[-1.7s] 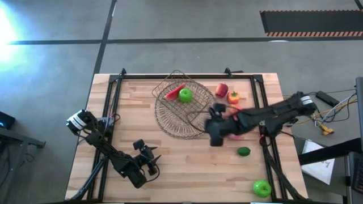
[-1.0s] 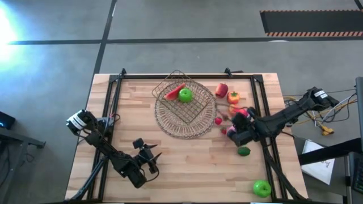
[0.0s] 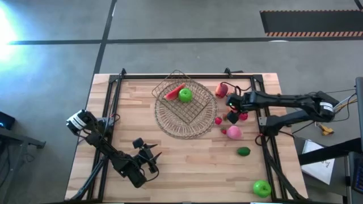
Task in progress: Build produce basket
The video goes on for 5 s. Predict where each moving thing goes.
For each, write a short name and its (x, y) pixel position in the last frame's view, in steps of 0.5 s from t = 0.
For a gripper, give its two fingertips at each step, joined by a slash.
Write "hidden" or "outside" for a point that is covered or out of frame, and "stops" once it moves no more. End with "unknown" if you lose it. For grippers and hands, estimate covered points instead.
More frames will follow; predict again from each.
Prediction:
red-yellow mango: (239, 113) (236, 109) (232, 104) (225, 103) (211, 105) (197, 107) (191, 108) (189, 109) stops
robot's right gripper: (232, 113)/(240, 105) (231, 117)/(238, 109) (232, 114)/(237, 108) (212, 97)/(217, 90) (187, 106)/(186, 97) (191, 112)/(187, 105) (193, 111)/(189, 104) (191, 107)/(188, 98) (193, 100)/(191, 89) (210, 117)/(210, 106) (230, 116)/(238, 109)

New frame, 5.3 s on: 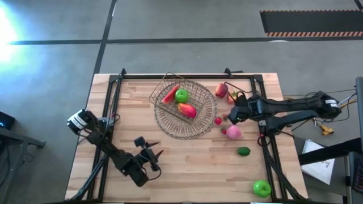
orange-red tomato: (233, 97) hidden (233, 97) (233, 98) (234, 98) (234, 97) (234, 99) (233, 100) (232, 97) (210, 88) (197, 94)
robot's right gripper: (233, 109)/(242, 103) (230, 102)/(238, 95) (228, 98)/(239, 91) (226, 100)/(236, 93) (229, 99)/(238, 92) (230, 97)/(236, 93) (228, 101)/(237, 95) (228, 101)/(236, 96) (228, 99)/(234, 94) (208, 92)/(214, 86) (190, 98)/(194, 91)

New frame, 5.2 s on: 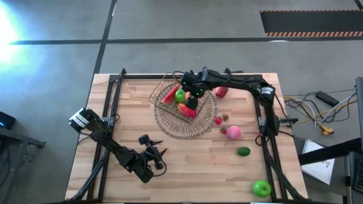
pink peach: (234, 133) (234, 133) (234, 133) (234, 133) (234, 133) hidden (234, 133) (232, 133) (229, 135) (223, 138) (217, 139)
robot's right gripper: (191, 101)/(195, 94) (193, 104)/(197, 97) (193, 105)/(197, 96) (193, 97)/(198, 88) (200, 117)/(203, 104) (216, 134)/(222, 123) (233, 130)/(242, 122) (238, 132)/(247, 126) (225, 143)/(231, 136) (220, 148)/(223, 140) (222, 146)/(223, 134)

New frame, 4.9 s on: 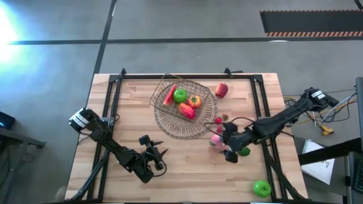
pink peach: (218, 141) (213, 136) (210, 136) (209, 136) (209, 136) (200, 136) (192, 137) (184, 132) (176, 106) stops
robot's left gripper: (164, 142)/(168, 149) (165, 141)/(169, 147) (166, 140)/(170, 146) (170, 141)/(174, 148) (170, 141)/(174, 148) (171, 141)/(174, 148) (173, 142)/(175, 150) (173, 139)/(175, 145) (152, 144)/(156, 152) stops
robot's right gripper: (219, 152)/(219, 140) (219, 140)/(220, 129) (209, 143)/(207, 132) (211, 143)/(210, 132) (210, 144)/(210, 132) (209, 144)/(209, 133) (202, 148)/(199, 136) (183, 136)/(181, 124) (173, 102)/(176, 93) (174, 107)/(177, 100) (174, 107)/(177, 98)

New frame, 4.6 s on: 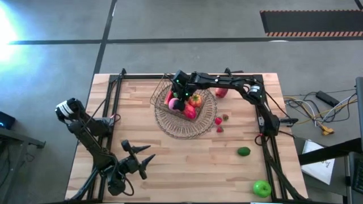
robot's left gripper: (150, 146)/(154, 154) (150, 146)/(154, 154) (150, 146)/(154, 154) (151, 146)/(155, 153) (153, 139)/(158, 146) (157, 137)/(161, 144) stops
robot's right gripper: (174, 107)/(177, 100) (174, 106)/(177, 98) (177, 103)/(179, 91) (200, 132)/(205, 118) (221, 148)/(228, 136) (236, 171)/(245, 160) (256, 194)/(266, 182) (266, 194)/(276, 185) (266, 193)/(271, 187) (268, 191)/(269, 189) (267, 189)/(267, 189)

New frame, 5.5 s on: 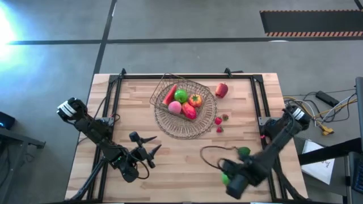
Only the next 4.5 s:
red-yellow mango: (189, 111) (189, 111) (189, 111) (190, 111) (190, 112) (190, 112) (193, 114) (196, 115) stops
orange-red tomato: (195, 100) (195, 100) hidden (197, 100) (197, 100) (197, 99) (200, 100) (204, 101) stops
green apple: (230, 178) (195, 127) (189, 96) (190, 99) (188, 100) (189, 100) (193, 102) (195, 103) stops
green apple: (181, 96) (181, 96) (181, 96) (181, 95) (180, 95) (180, 96) (183, 96) (187, 97) stops
watermelon slice: (170, 95) (170, 95) (170, 95) (169, 96) (169, 97) (169, 97) (172, 98) (175, 99) stops
rectangular wire basket: (180, 98) (180, 98) (180, 98) (180, 98) (179, 98) (179, 98) (183, 99) (186, 100) stops
robot's right gripper: (235, 179)/(235, 179) (200, 123)/(200, 123) (193, 94)/(193, 94) (195, 100)/(195, 100) (193, 97)/(193, 97) (184, 95)/(184, 95) (185, 100)/(185, 100) (186, 101)/(186, 101) (195, 101)/(195, 101) (191, 100)/(192, 97)

